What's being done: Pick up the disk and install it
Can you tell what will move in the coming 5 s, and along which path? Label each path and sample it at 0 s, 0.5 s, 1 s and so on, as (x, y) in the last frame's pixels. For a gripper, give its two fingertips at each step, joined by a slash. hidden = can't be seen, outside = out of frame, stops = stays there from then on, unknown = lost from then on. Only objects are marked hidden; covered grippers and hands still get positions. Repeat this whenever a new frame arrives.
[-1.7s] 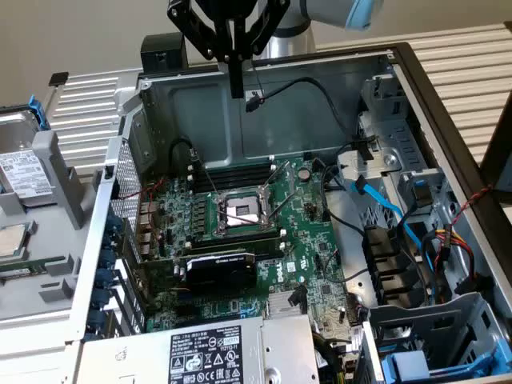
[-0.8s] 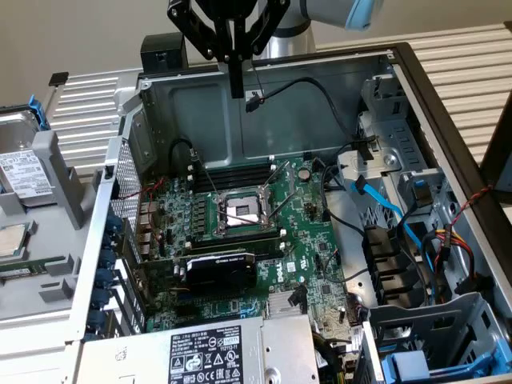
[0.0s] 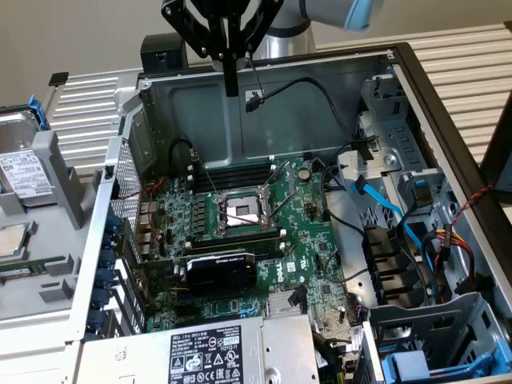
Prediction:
black two-finger gripper: (229, 96)/(235, 95) (214, 98)/(220, 97) (197, 99)/(204, 98) (182, 97)/(188, 96) (175, 86)/(182, 85) (163, 80)/(170, 79) (147, 79)/(153, 78) (128, 81)/(135, 80) (114, 78)/(120, 77) (100, 74)/(107, 73) (86, 70)/(93, 70)

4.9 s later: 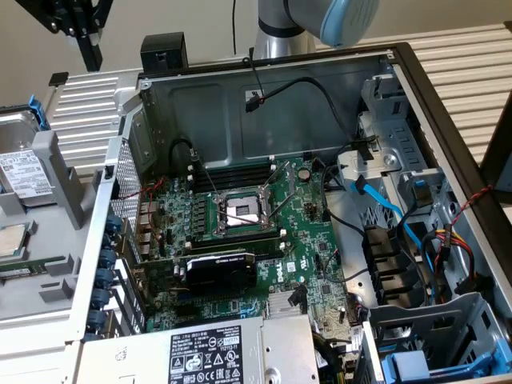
black two-finger gripper: (90, 70)/(96, 70) (74, 71)/(80, 70) (58, 71)/(64, 70) (42, 71)/(49, 70) (30, 70)/(36, 69) (22, 66)/(27, 65) (14, 63)/(18, 61) (6, 60)/(9, 57) (0, 55)/(2, 53) (0, 49)/(2, 47) (0, 45)/(1, 43)

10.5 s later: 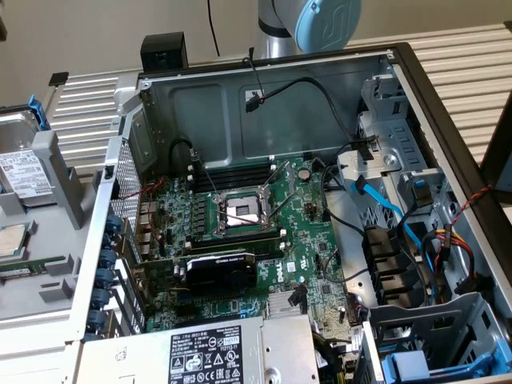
black two-finger gripper: (0, 41)/(4, 39) (0, 41)/(4, 39) (0, 41)/(4, 38) (0, 41)/(4, 37) (0, 41)/(4, 36) (0, 44)/(4, 37) (0, 47)/(5, 39) (0, 52)/(5, 41) (0, 60)/(5, 46) (0, 66)/(5, 51) (0, 70)/(4, 53)

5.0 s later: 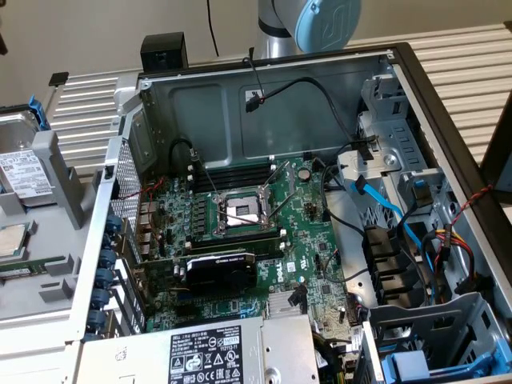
black two-finger gripper: (0, 70)/(4, 53) (0, 75)/(3, 55) (0, 80)/(2, 58) (0, 86)/(0, 62) (0, 90)/(0, 66) (0, 95)/(1, 68) (0, 100)/(2, 73) (0, 106)/(3, 78) (0, 113)/(5, 85) (0, 121)/(7, 92) (1, 128)/(9, 98)

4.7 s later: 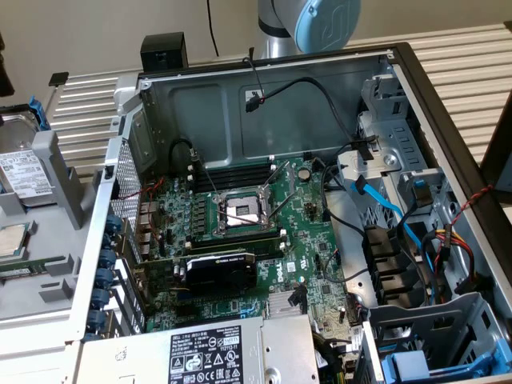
black two-finger gripper: (0, 124)/(8, 94) (2, 131)/(10, 101) (3, 136)/(11, 106) (3, 140)/(11, 110) (4, 143)/(12, 112) (5, 144)/(13, 113) (5, 144)/(13, 114) (5, 144)/(14, 115) (6, 146)/(15, 118) (6, 147)/(16, 122) (6, 147)/(15, 126)

